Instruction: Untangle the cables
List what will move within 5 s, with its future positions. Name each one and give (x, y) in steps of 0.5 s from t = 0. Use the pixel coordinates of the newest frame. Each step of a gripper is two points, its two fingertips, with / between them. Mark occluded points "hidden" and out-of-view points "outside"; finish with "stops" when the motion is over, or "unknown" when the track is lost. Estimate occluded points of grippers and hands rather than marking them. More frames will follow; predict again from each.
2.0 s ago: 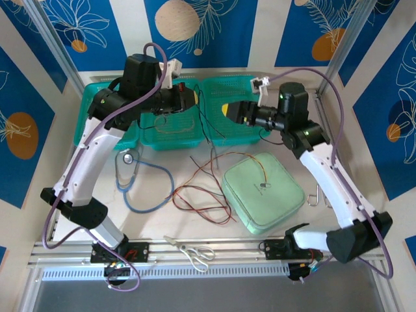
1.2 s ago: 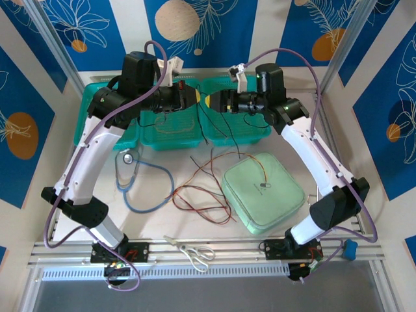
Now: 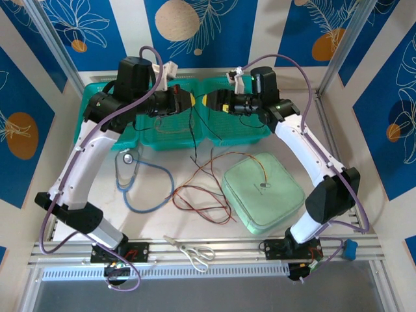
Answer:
black wire: (198, 120) (196, 123) (196, 125) (198, 114) (182, 104) (151, 108) (132, 113) (131, 95) (144, 69) (192, 76) (216, 74)
black wire: (203, 117) (198, 120) (198, 122) (217, 114) (228, 97) (243, 95) (254, 96) (251, 88) (241, 76) (235, 71) (234, 91)
robot's left gripper: (192, 101)/(193, 101) (190, 105)/(190, 105) (188, 108)/(188, 108) (175, 104)/(175, 104) (148, 106)/(149, 106) (126, 112)/(126, 112) (111, 109)/(111, 109) (113, 81)/(113, 81) (120, 55)/(120, 55) (183, 62)/(183, 62) (200, 61)/(200, 61)
robot's right gripper: (204, 101)/(215, 104) (189, 97)/(197, 108) (191, 102)/(192, 106) (215, 91)/(215, 91) (248, 78)/(249, 78) (266, 75)/(266, 76) (277, 74)/(277, 74) (268, 57)/(268, 58) (249, 46)/(249, 46) (241, 41)/(241, 41) (235, 71)/(235, 72)

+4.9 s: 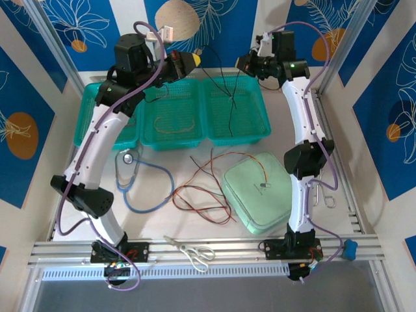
black wire: (216, 73) (216, 78) (219, 81) (221, 95) (225, 104) (222, 106) (226, 113) (221, 116) (221, 114) stops
black wire: (235, 88) (230, 103) (230, 115) (232, 122) (236, 119) (239, 110) (236, 116) (234, 118) stops
robot's left gripper: (199, 60)/(199, 60) (202, 64)/(202, 64) (205, 66)/(205, 65) (211, 82)/(211, 82) (214, 88)/(214, 88) (212, 93)/(212, 93) (220, 106)/(221, 106) (224, 119)/(224, 119) (219, 120)/(230, 120) (218, 97)/(231, 97) (195, 116)/(209, 116)
robot's right gripper: (236, 65)/(236, 65) (229, 90)/(229, 90) (232, 109)/(232, 110) (230, 121)/(230, 121) (232, 110)/(240, 114) (241, 88)/(254, 96) (248, 86)/(261, 94) (249, 99)/(262, 106) (251, 101)/(263, 109) (254, 110)/(266, 117) (237, 137)/(250, 139)

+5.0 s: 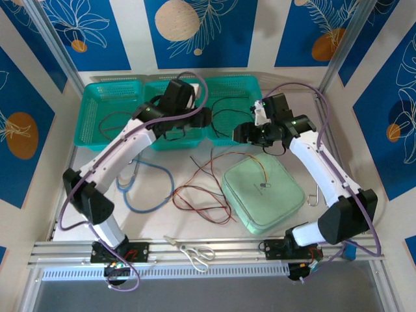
yellow wire: (218, 166) (218, 166) (218, 166) (218, 166) (218, 166) (212, 154) (199, 153) (194, 152) (194, 152) (195, 160) (199, 166)
red wire: (218, 164) (218, 164) (218, 164) (218, 164) (218, 164) (212, 152) (199, 151) (194, 150) (194, 150) (194, 158) (197, 165)
robot's left gripper: (195, 116)/(208, 117) (181, 144)/(194, 144) (180, 145)/(193, 145) (178, 146)/(191, 146) (177, 145)/(190, 145) (177, 143)/(190, 143) (189, 142)/(199, 143) (204, 148)/(212, 150) (213, 152)/(215, 152) (212, 151)/(212, 151) (211, 150)/(211, 150)
robot's right gripper: (237, 137)/(250, 139) (256, 155)/(266, 156) (260, 162)/(267, 163) (261, 165)/(264, 165) (261, 165)/(261, 165) (246, 141)/(246, 141) (222, 140)/(222, 140) (217, 138)/(217, 138) (215, 138)/(215, 138) (212, 137)/(217, 139) (220, 141)/(226, 144)

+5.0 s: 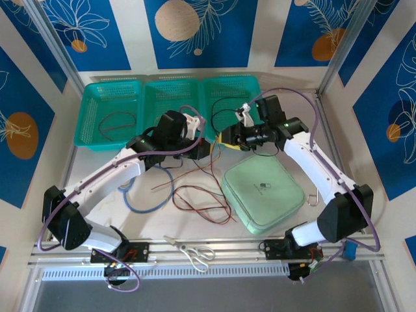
yellow wire: (199, 166) (200, 166) (200, 166) (198, 165) (197, 160) (199, 155) (201, 152) (193, 152) (194, 156) (198, 159) (198, 160)
red wire: (197, 165) (198, 165) (198, 165) (197, 164) (199, 158) (203, 150) (203, 149) (194, 151) (194, 155) (198, 158) (198, 158)
robot's left gripper: (211, 150)/(211, 150) (213, 149)/(213, 149) (213, 150)/(213, 150) (214, 150)/(214, 150) (204, 144)/(204, 144) (203, 136)/(203, 136) (210, 120)/(210, 120) (191, 112)/(191, 112) (196, 115)/(197, 115) (198, 117)/(198, 117) (199, 119)/(199, 119)
robot's right gripper: (220, 141)/(226, 144) (218, 143)/(223, 146) (214, 144)/(217, 146) (217, 146)/(217, 146) (226, 136)/(226, 136) (230, 108)/(230, 108) (244, 94)/(244, 94) (258, 78)/(258, 78) (225, 119)/(233, 111) (209, 123)/(213, 108) (204, 117)/(206, 107)

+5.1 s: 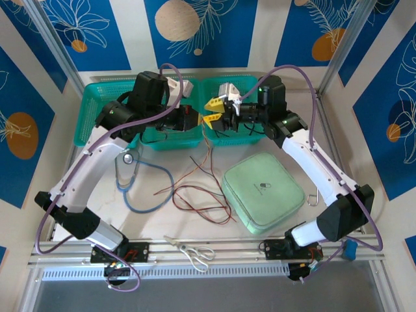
yellow wire: (198, 160) (199, 162) (196, 157) (184, 142) (188, 120) (190, 103) (178, 101) (164, 104) (155, 106) (144, 117) (111, 136)
red wire: (198, 159) (199, 160) (198, 153) (193, 134) (204, 109) (219, 91) (226, 86) (229, 84) (233, 82) (249, 81) (278, 87)
robot's left gripper: (198, 119)/(199, 119) (198, 120)/(198, 120) (197, 121)/(197, 121) (181, 120)/(181, 120) (169, 104)/(169, 104) (154, 97)/(154, 97) (125, 96)/(125, 96) (99, 105)/(99, 104) (91, 116)/(91, 116) (89, 128)/(89, 128) (84, 137)/(84, 137)
robot's right gripper: (204, 118)/(206, 108) (202, 122)/(204, 114) (204, 119)/(204, 119) (219, 106)/(219, 106) (239, 79)/(239, 79) (271, 60)/(271, 60) (291, 56)/(291, 56) (303, 56)/(303, 56) (312, 56)/(312, 56) (326, 51)/(326, 51) (339, 49)/(339, 50)

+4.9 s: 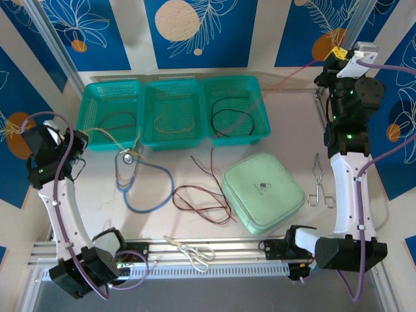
yellow wire: (113, 139) (105, 121) (117, 103) (161, 83) (166, 70) (165, 81) (186, 109) (179, 117) stops
red wire: (277, 88) (281, 86) (279, 83) (269, 78) (268, 74) (265, 71) (256, 69) (252, 68) (234, 72) (217, 75) (166, 68)
robot's left gripper: (84, 136)/(84, 136) (90, 129)/(90, 128) (103, 74)/(103, 74) (132, 25)/(132, 25) (132, 2)/(132, 1) (159, 41)/(159, 41) (174, 91)/(174, 91) (173, 126)/(173, 126) (161, 127)/(176, 121) (144, 116)/(161, 110) (132, 151)/(150, 144)
robot's right gripper: (337, 50)/(338, 50) (329, 52)/(329, 52) (312, 41)/(312, 41) (299, 36)/(299, 36) (302, 26)/(302, 26) (294, 20)/(294, 20) (286, 19)/(286, 19) (280, 15)/(280, 15) (265, 14)/(265, 14) (229, 13)/(229, 13) outside

